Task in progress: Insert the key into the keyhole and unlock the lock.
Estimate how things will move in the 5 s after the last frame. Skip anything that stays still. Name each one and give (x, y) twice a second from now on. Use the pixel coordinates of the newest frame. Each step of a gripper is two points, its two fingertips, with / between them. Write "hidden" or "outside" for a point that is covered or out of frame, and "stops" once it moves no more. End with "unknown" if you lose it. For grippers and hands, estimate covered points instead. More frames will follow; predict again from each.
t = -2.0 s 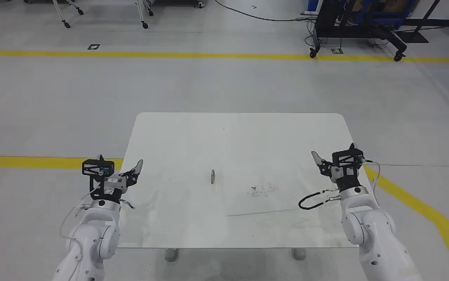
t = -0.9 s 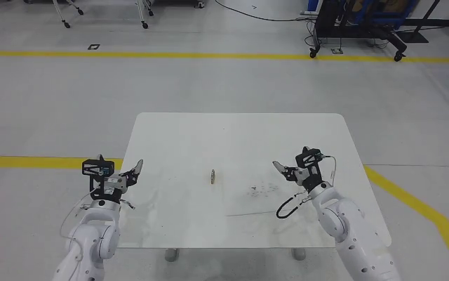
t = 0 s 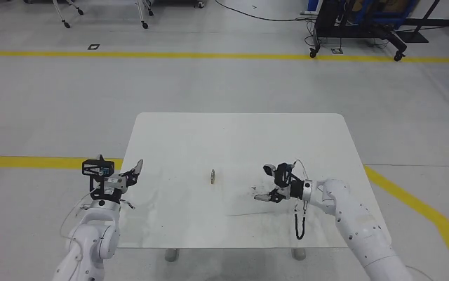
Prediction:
small silver key: (254, 188) (254, 188) (254, 188) (257, 178) (261, 163) (261, 161) (255, 157) (249, 157) (243, 156) (239, 157) (235, 158)
robot's left gripper: (101, 157)/(146, 162) (101, 157)/(146, 162) (101, 157)/(146, 162) (101, 157)/(146, 162) (101, 157)/(146, 162) (101, 157)/(146, 162) (135, 156)/(156, 146) (176, 152)/(171, 140) (224, 148)/(199, 124) (228, 155)/(209, 133) (227, 162)/(223, 154)
robot's right gripper: (255, 200)/(265, 166) (254, 193)/(257, 179) (253, 190)/(254, 183) (254, 183)/(254, 183) (261, 162)/(262, 162) (262, 159)/(262, 159) (257, 156)/(257, 155) (245, 160)/(245, 159) (243, 154)/(243, 154) (242, 153)/(242, 153) (238, 154)/(238, 154)

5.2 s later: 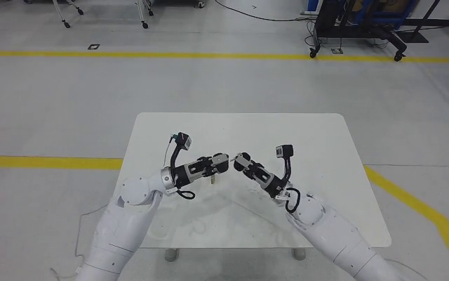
small silver key: (234, 159) (231, 161) (230, 162) (230, 163) (230, 164) (230, 164) (230, 163) (229, 160) (228, 157) (233, 169) (239, 184)
robot's left gripper: (228, 161)/(227, 156) (229, 162)/(230, 160) (230, 163)/(231, 162) (230, 163)/(230, 163) (231, 164)/(231, 164) (230, 162)/(230, 162) (230, 162)/(230, 162) (230, 162)/(230, 162) (226, 156)/(226, 156) (234, 173)/(234, 173) (236, 182)/(237, 182)
robot's right gripper: (236, 156)/(236, 156) (232, 159)/(232, 159) (231, 160)/(231, 160) (230, 163)/(230, 163) (229, 164)/(229, 164) (232, 162)/(232, 162) (231, 162)/(231, 162) (232, 161)/(230, 162) (243, 158)/(234, 165) (247, 171)/(245, 164) (244, 178)/(242, 176)

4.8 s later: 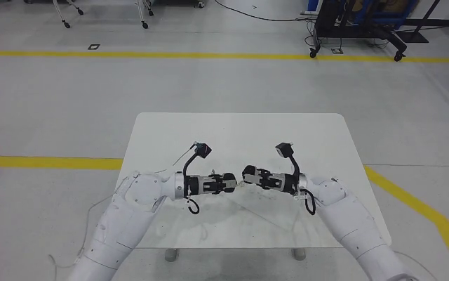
small silver key: (239, 184) (239, 184) (247, 175) (257, 164) (263, 157) (263, 157) (263, 157) (263, 157) (263, 157) (263, 157) (260, 153)
brass padlock: (213, 177) (213, 177) hidden hidden hidden (213, 177) (214, 177) (215, 176) (217, 176) (217, 165) (218, 157)
robot's left gripper: (238, 184)/(238, 184) (237, 182)/(238, 182) (238, 183)/(238, 183) (228, 170)/(236, 175) (219, 167)/(234, 175) (195, 167)/(225, 187) (206, 172)/(226, 185) (211, 171)/(222, 177) (216, 173)/(216, 174) (221, 158)/(221, 158) (218, 152)/(218, 152)
robot's right gripper: (245, 177)/(243, 173) (242, 181)/(242, 179) (241, 180)/(241, 180) (249, 170)/(249, 170) (267, 154)/(266, 154) stops

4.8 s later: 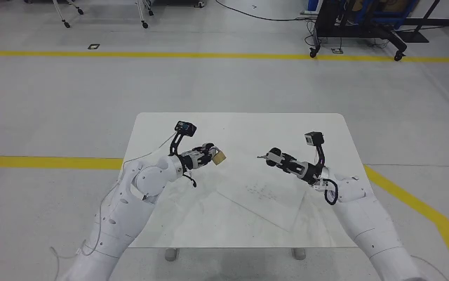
small silver key: (263, 157) (255, 148) (247, 144) (240, 142) (239, 142) (239, 142) (234, 144) stops
brass padlock: (217, 156) (219, 158) (221, 157) (223, 154) (225, 152) (227, 149) (222, 143) (217, 137) stops
robot's left gripper: (218, 150)/(218, 150) (221, 155)/(221, 155) (224, 152)/(224, 152) (228, 149)/(228, 149) (227, 146)/(227, 146) (232, 144)/(232, 144) (221, 132)/(220, 132) stops
robot's right gripper: (267, 154)/(266, 154) (261, 147)/(261, 147) (248, 139)/(248, 139) (243, 137)/(243, 137) (243, 136)/(243, 136) (243, 140)/(243, 140) (239, 146)/(239, 146) (233, 145)/(233, 145) (230, 145)/(230, 145) (232, 144)/(232, 144) (237, 142)/(237, 142)

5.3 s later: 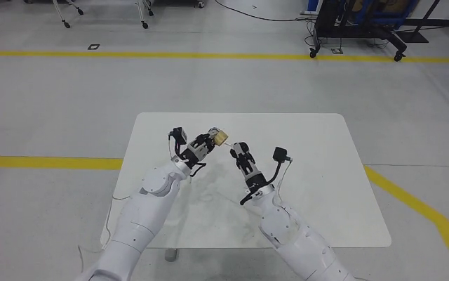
small silver key: (229, 145) (229, 145) (228, 144) (225, 145) (224, 144) (220, 140) (222, 142) (225, 145) (227, 146) stops
robot's right gripper: (236, 143)/(236, 143) (236, 143)/(236, 143) (235, 142)/(235, 142) (229, 145)/(229, 145) (228, 144)/(229, 145) (225, 146)/(234, 153) (232, 141)/(224, 155) (230, 142)/(225, 150) (228, 147)/(228, 147) (230, 148)/(230, 148) (234, 145)/(231, 147)

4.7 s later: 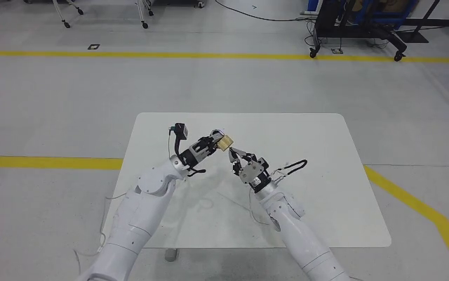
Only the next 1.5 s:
small silver key: (229, 147) (229, 149) (240, 174) (249, 194)
brass padlock: (223, 141) (222, 143) (236, 167) (246, 186)
robot's left gripper: (224, 133)/(224, 133) (223, 133)/(223, 133) (243, 163)/(243, 163) (238, 182)/(249, 177)
robot's right gripper: (231, 147)/(230, 147) (246, 137)/(230, 152) (307, 128)/(285, 143) (308, 128)/(286, 143)

